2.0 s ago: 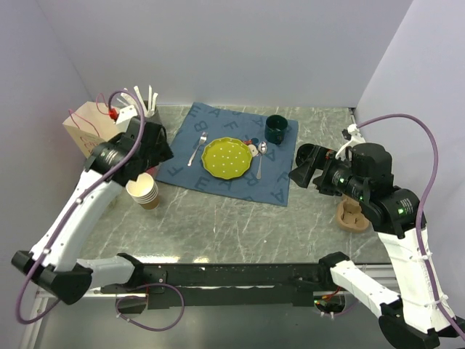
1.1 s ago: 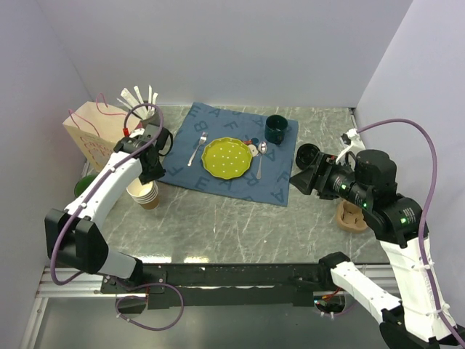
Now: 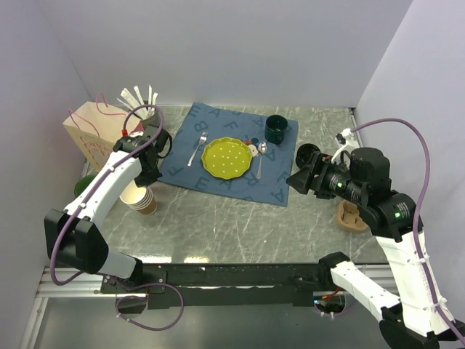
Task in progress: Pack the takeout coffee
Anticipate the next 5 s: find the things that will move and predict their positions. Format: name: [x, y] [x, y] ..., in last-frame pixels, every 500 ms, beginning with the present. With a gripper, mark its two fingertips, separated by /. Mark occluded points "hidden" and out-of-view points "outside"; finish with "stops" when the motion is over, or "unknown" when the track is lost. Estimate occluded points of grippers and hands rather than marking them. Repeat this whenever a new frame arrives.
single brown paper cup: [136, 196] [138, 195] [143, 192] [146, 194] [148, 197] [150, 200] [149, 200] [148, 200] [147, 201] [146, 200] [141, 194]
stack of paper cups: [140, 199] [142, 200] [149, 195] [152, 197] [154, 200] [155, 203] [155, 204] [154, 204] [153, 204] [153, 204] [150, 201]
robot's left gripper: [145, 185]/[145, 185] [149, 186]/[149, 186] [152, 180]/[152, 180] [156, 188]/[156, 188] [162, 190]/[162, 190] [159, 191]/[159, 191] [158, 192]/[158, 192] [157, 192]/[157, 192] [156, 192]/[156, 192] [155, 191]/[155, 191] [150, 183]/[150, 183]
robot's right gripper: [288, 179]/[304, 182] [281, 178]/[297, 182] [272, 181]/[286, 186] [221, 182]/[231, 185] [184, 181]/[185, 182] [165, 183]/[166, 185] [162, 189]/[164, 190] [160, 194]/[162, 196] [159, 197]/[162, 199] [159, 196]/[161, 198] [163, 196]/[166, 197]

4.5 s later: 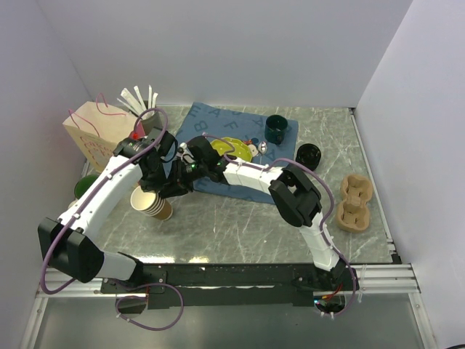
single brown paper cup: [147, 201] [141, 194] [138, 186] [144, 176] [183, 170] [204, 193] [180, 207] [173, 208] [199, 214] [225, 220] [236, 220]
stack of paper cups: [153, 204] [150, 201] [153, 199] [158, 200] [160, 200] [161, 201] [155, 200] [144, 199] stops
robot's left gripper: [155, 191]/[155, 191] [150, 184]/[150, 184] [145, 176]/[145, 176] [146, 166]/[146, 166] [188, 152]/[188, 152] [222, 191]/[222, 191] [193, 205]/[193, 205] [182, 202]/[182, 202] [232, 199]/[232, 199] [245, 219]/[245, 219] [240, 202]/[265, 213]
robot's right gripper: [159, 196]/[161, 198] [163, 196]/[165, 197] [192, 177]/[196, 178] [210, 177]/[214, 178] [230, 175]/[241, 176] [286, 180]/[309, 185] [286, 182]/[310, 188] [283, 182]/[307, 188] [289, 184]/[312, 191] [298, 188]/[321, 197] [300, 184]/[325, 192]

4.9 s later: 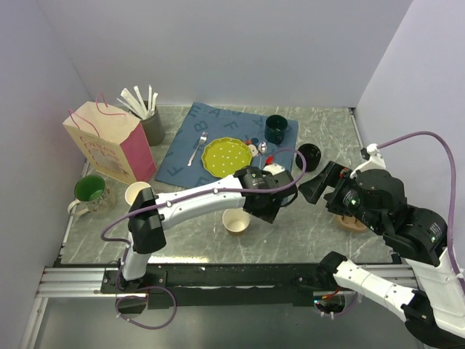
black plastic cup lid: [308, 155] [308, 155] [308, 155] [308, 156] [308, 156] [309, 156] [310, 155] [296, 148] [272, 147] [249, 161] [244, 161]
robot's left gripper: [240, 205]/[263, 216] [206, 182]/[233, 182] [188, 194]/[214, 192] [177, 192]/[204, 189] [179, 189]/[206, 187] [180, 189]/[207, 187] [181, 187]/[207, 185] [186, 189]/[211, 186] [209, 166]/[226, 163] [235, 161]/[241, 160] [241, 162]/[243, 162]
robot's right gripper: [301, 185]/[325, 194] [299, 157]/[323, 165] [293, 155]/[306, 157] [294, 151]/[305, 152] [296, 153]/[304, 153] [298, 155]/[300, 155] [299, 154]/[301, 154] [296, 151]/[297, 151] [263, 150]/[264, 150] [249, 164]/[249, 163] [246, 163]/[246, 162]

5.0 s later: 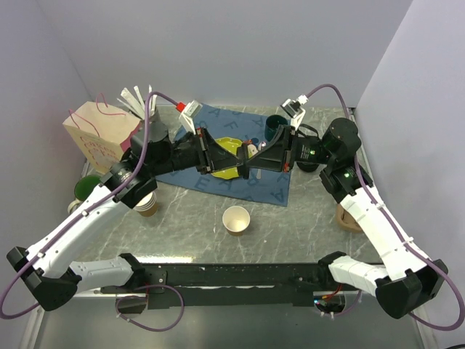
black plastic cup lid: [243, 161] [226, 167] [231, 211] [235, 214] [237, 214] [237, 216] stops
robot's left gripper: [242, 162]/[242, 162] [223, 164]/[223, 164] [238, 211]/[238, 211] [245, 212]/[245, 212] [247, 213]/[247, 213] [246, 214]/[246, 214] [244, 217]/[247, 217] [236, 204]/[253, 203] [213, 212]/[226, 209] [218, 209]/[231, 208] [220, 210]/[233, 210]
robot's right gripper: [246, 163]/[246, 162] [254, 169]/[265, 167] [291, 189]/[314, 187] [304, 191]/[328, 189] [307, 190]/[332, 187] [307, 190]/[332, 187] [307, 189]/[333, 186] [299, 195]/[322, 192] [261, 206]/[274, 207] [251, 207]/[263, 208] [251, 214]/[260, 215]

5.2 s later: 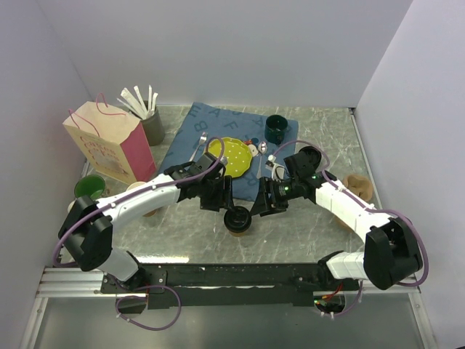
robot's left gripper: [219, 210]/[233, 210] [218, 214]/[232, 214] [220, 217]/[233, 217] [221, 217]/[233, 217] [223, 218]/[233, 217] [225, 217]/[235, 216] stops
robot's right gripper: [250, 213]/[260, 214] [251, 215]/[260, 216] [251, 215]/[257, 216] [251, 218]/[253, 218] [251, 219]/[252, 220] [251, 205]/[254, 205] [248, 207]/[252, 208] [249, 208]/[250, 209] [250, 207]/[253, 208] [257, 210]/[262, 212] [254, 223]/[259, 225]

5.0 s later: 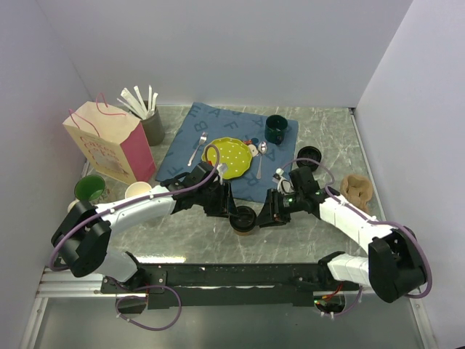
robot's left gripper: [227, 216]/[237, 215] [226, 217]/[236, 215] [217, 214]/[232, 213] [220, 204]/[234, 205] [224, 210]/[237, 213] [225, 212]/[238, 214] [228, 213]/[240, 215] [226, 205]/[240, 206] [221, 220]/[232, 221] [226, 222]/[236, 223] [227, 226]/[237, 225]
robot's right gripper: [255, 223]/[259, 225] [254, 224]/[257, 225] [253, 206]/[261, 208] [254, 217]/[263, 220] [249, 222]/[255, 226] [246, 211]/[254, 213] [251, 214]/[253, 214] [252, 214]/[255, 214] [250, 214]/[253, 214] stops

